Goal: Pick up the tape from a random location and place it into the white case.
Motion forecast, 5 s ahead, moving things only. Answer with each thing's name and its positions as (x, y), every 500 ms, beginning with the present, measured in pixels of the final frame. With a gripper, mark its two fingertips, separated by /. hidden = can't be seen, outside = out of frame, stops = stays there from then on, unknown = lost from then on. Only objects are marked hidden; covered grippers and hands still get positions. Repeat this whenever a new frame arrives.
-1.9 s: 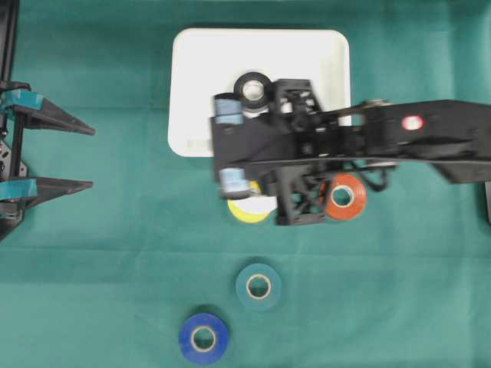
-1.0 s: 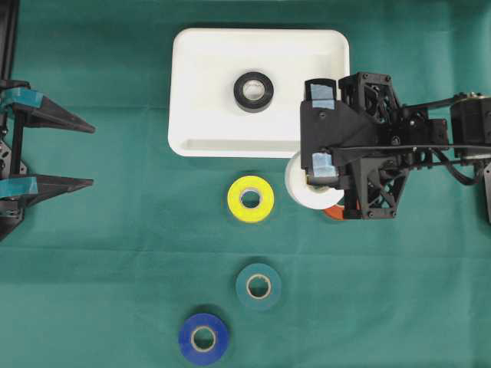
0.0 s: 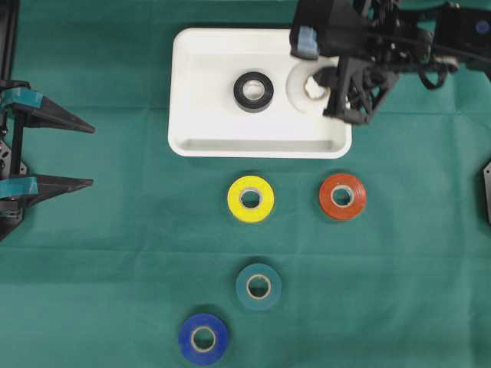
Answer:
white tape roll: (311, 87) (317, 46) (318, 39) (318, 39) (314, 48) (306, 70) (304, 85) stops
robot's right gripper: (310, 75)/(318, 53) (314, 25)/(325, 5) (314, 26)/(325, 6) (314, 26)/(325, 6) (312, 27)/(323, 7) (304, 60)/(312, 43) (299, 77)/(306, 61) (300, 77)/(307, 61) (295, 84)/(314, 45) (300, 48)/(323, 4) (290, 68)/(310, 22)

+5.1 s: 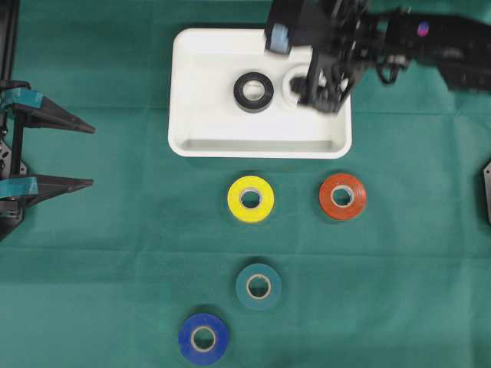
robot's left gripper: (94, 127)/(91, 187) (94, 127)/(91, 187) (94, 126)/(91, 186) (94, 126)/(91, 186) (94, 126)/(91, 186) (93, 127)/(90, 186) (94, 147)/(85, 207) (95, 162)/(81, 223) (145, 172)/(132, 233) (224, 174)/(216, 235) (261, 167)/(256, 228)
robot's right gripper: (284, 85)/(301, 38) (266, 152)/(273, 101) (300, 143)/(308, 88) (375, 139)/(383, 80) (410, 162)/(416, 108) (409, 169)/(413, 119) stops

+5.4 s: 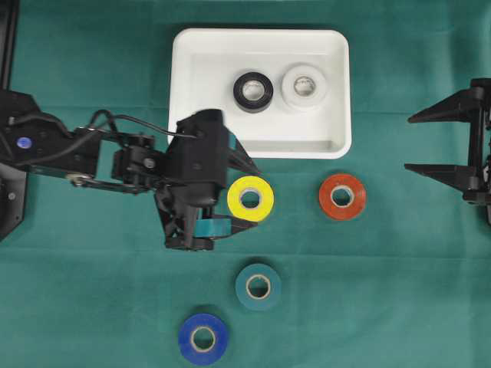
robot's left gripper: (259, 170)/(255, 230) (256, 176)/(252, 233) (252, 176)/(248, 233) (253, 176)/(249, 233) (257, 176)/(253, 233) (261, 186)/(258, 238) (258, 195)/(255, 243) (254, 196)/(251, 242) (253, 208)/(252, 229) (253, 213)/(252, 224) (252, 213)/(251, 224)

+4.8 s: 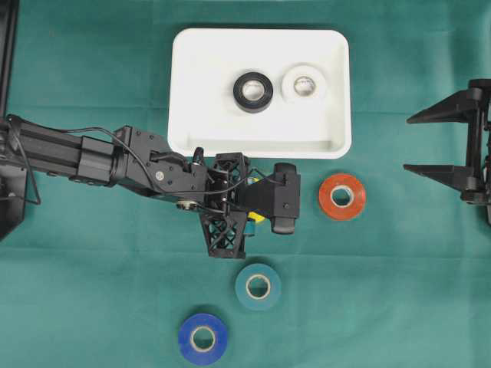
yellow tape roll: (250, 199) (248, 199) (242, 195) (233, 191) (222, 186) (220, 185) (220, 185) (213, 185) (192, 186) (191, 147) (194, 99)
robot's left gripper: (253, 213)/(252, 224) (251, 213)/(251, 224) (250, 207)/(249, 219) (247, 200)/(245, 214) (244, 197)/(242, 212) (244, 197)/(242, 212) (243, 197)/(242, 212) (217, 200)/(215, 215) (189, 200)/(186, 215) (201, 171)/(200, 185) (208, 85)/(211, 97)

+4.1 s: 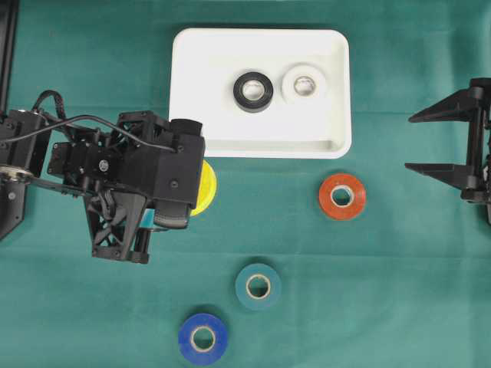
yellow tape roll: (188, 186) (192, 138) (195, 90) (199, 42) (199, 41) (199, 41) (198, 43) (198, 57) (206, 76) (208, 88) (210, 92)
robot's left gripper: (189, 200)/(186, 215) (205, 154)/(205, 168) (206, 73)/(209, 85) (208, 52)/(213, 65) (208, 53)/(212, 65) (208, 53)/(212, 65) (207, 54)/(211, 66) (207, 65)/(211, 76) (216, 84)/(220, 94) (216, 98)/(220, 107) (220, 96)/(226, 112)

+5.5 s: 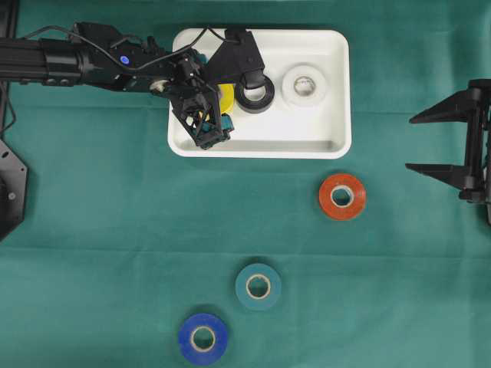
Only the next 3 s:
robot's left gripper: (216, 90)/(230, 131) (220, 67)/(234, 115) (233, 112)/(236, 166) (228, 136)/(226, 193) (192, 128)/(189, 188) (139, 117)/(135, 181) (122, 119)/(118, 182)
robot's right gripper: (409, 168)/(415, 119) (409, 168)/(415, 119) (411, 166)/(417, 116) (411, 165)/(417, 115) (416, 158)/(422, 105) (420, 154)/(426, 99) (421, 154)/(425, 98)

